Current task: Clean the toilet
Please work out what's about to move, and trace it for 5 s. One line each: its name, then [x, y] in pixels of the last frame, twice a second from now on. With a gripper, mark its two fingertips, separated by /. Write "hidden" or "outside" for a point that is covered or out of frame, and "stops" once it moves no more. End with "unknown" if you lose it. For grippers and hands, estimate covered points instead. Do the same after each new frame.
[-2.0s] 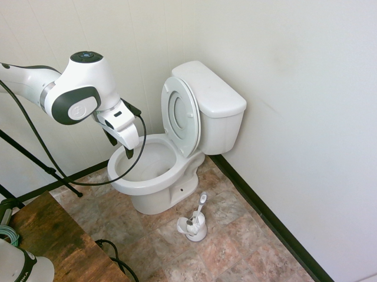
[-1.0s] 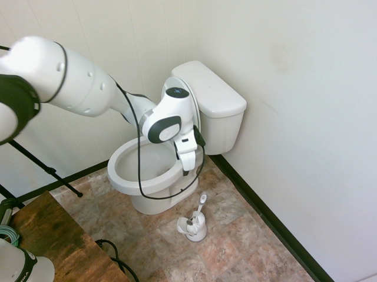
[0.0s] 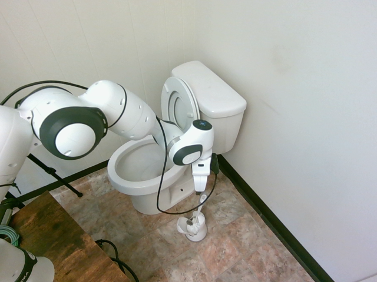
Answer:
white toilet brush: [196, 217] [196, 217] [196, 217] [196, 217] [196, 217] [197, 217] [197, 218] [194, 219] [192, 220] [190, 208] [187, 195]
robot gripper: [198, 194]/[195, 180] [201, 202]/[199, 188] [202, 207]/[201, 193] [204, 206]/[201, 194] [204, 203]/[202, 198] [205, 203]/[204, 200] [204, 205]/[203, 202] [197, 210]/[196, 207] [190, 214]/[190, 210] [187, 198]/[187, 194] [182, 178]/[180, 175]

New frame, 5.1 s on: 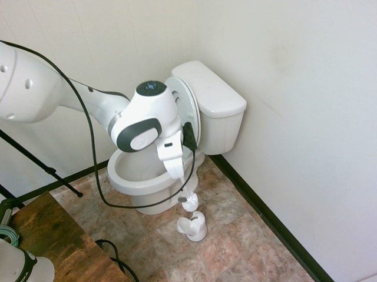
white toilet brush: [186, 193] [173, 168] [158, 150] [144, 142] [149, 143] [152, 148] [154, 150] [150, 155] [143, 164] [150, 161] [151, 150]
robot gripper: [181, 176]/[180, 172] [164, 146]/[163, 143] [128, 119]/[127, 117] [131, 119]/[130, 117] [138, 121]/[137, 118] [142, 127]/[141, 124] [143, 130]/[142, 128] [134, 138]/[134, 135] [127, 150]/[127, 147] [135, 145]/[135, 143] [139, 133]/[139, 131]

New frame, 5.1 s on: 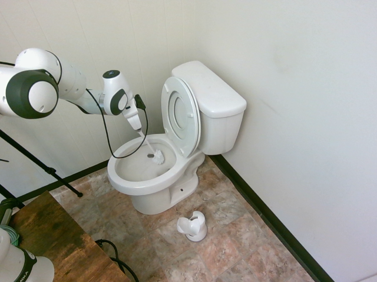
white toilet brush: [151, 149] [147, 151] [151, 138] [164, 144] [181, 172] [182, 189] [183, 206] [185, 210] [188, 214] [191, 215] [195, 217]
robot gripper: [140, 132]/[140, 129] [132, 135]/[132, 133] [133, 120]/[134, 118] [143, 124]/[145, 121] [166, 152]/[167, 150] [170, 168]/[171, 166] [174, 184]/[175, 182] [180, 190]/[180, 187] [185, 195]/[184, 192] [191, 196]/[190, 193] [200, 198]/[198, 195]

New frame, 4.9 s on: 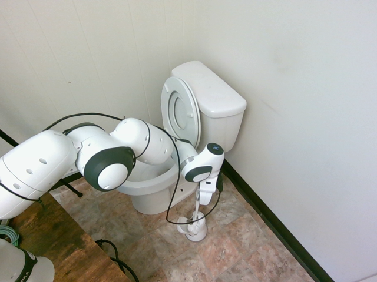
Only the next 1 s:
robot gripper: [199, 197]/[197, 195] [202, 199]/[200, 197] [207, 202]/[201, 194]

